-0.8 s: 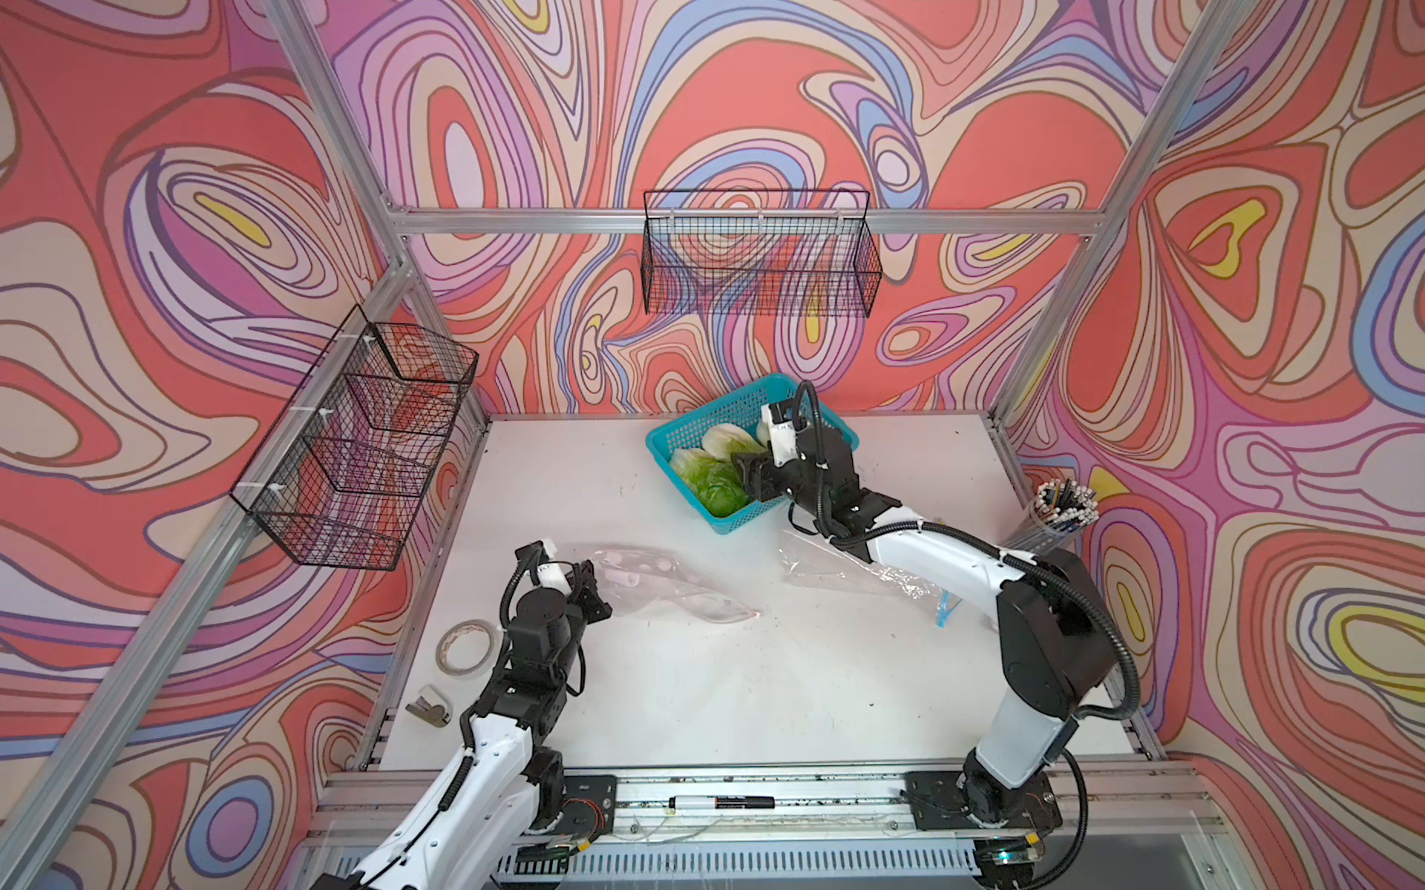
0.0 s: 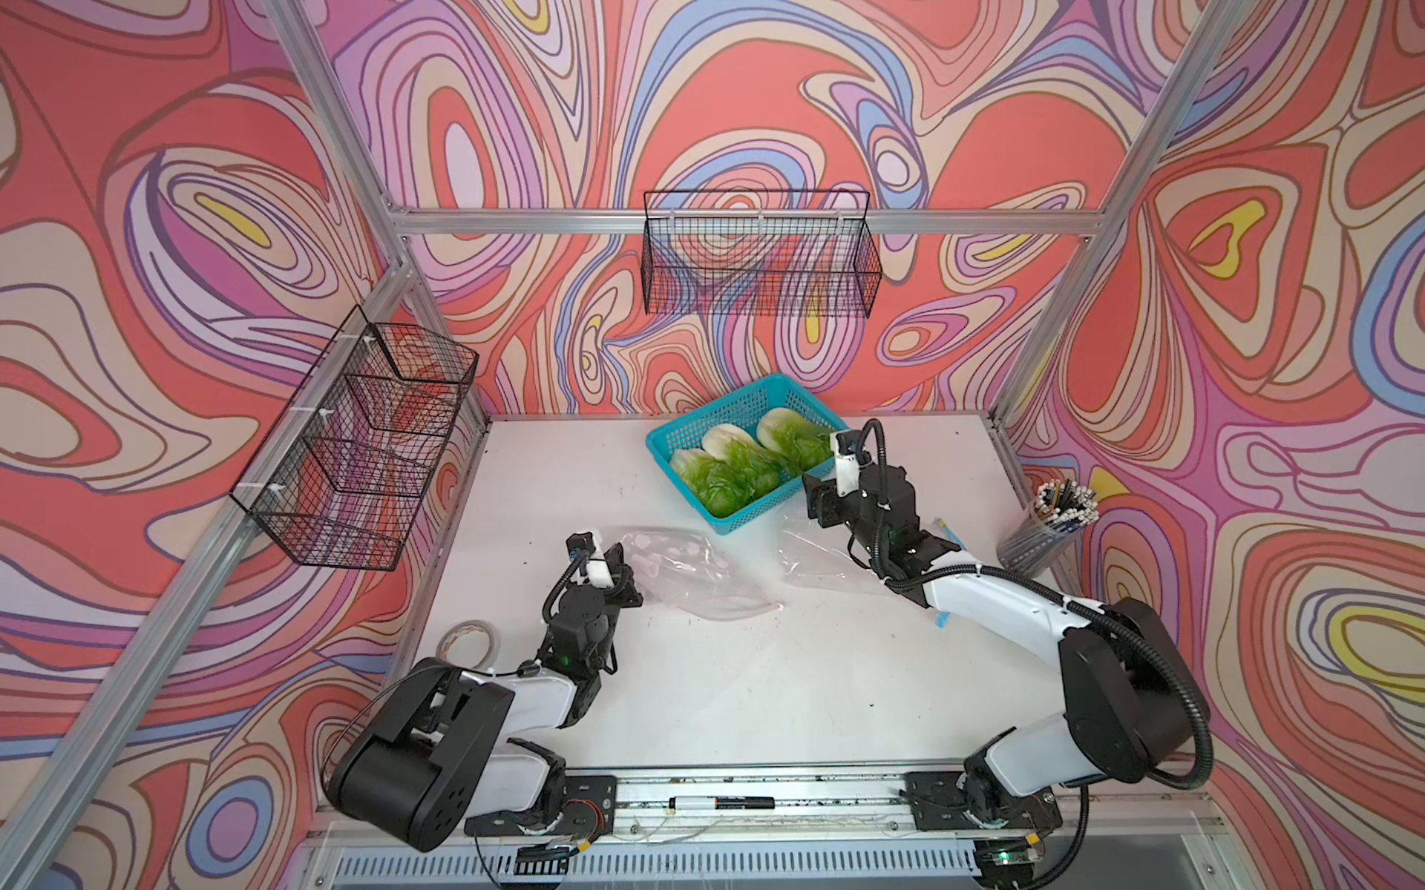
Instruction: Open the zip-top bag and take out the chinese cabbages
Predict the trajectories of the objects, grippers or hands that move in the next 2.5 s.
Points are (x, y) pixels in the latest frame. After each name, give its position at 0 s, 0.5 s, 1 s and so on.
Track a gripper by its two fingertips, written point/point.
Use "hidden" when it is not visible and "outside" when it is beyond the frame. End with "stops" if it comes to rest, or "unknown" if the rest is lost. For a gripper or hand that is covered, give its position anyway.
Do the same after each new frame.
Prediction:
robot's left gripper: (620, 546)/(622, 545) (578, 539)/(634, 532) (533, 552)/(594, 537) (531, 555)/(587, 548) (540, 540)/(594, 537) (544, 540)/(597, 537)
robot's right gripper: (804, 476)/(844, 466) (853, 481)/(896, 475) (892, 517)/(936, 517) (901, 522)/(949, 526) stops

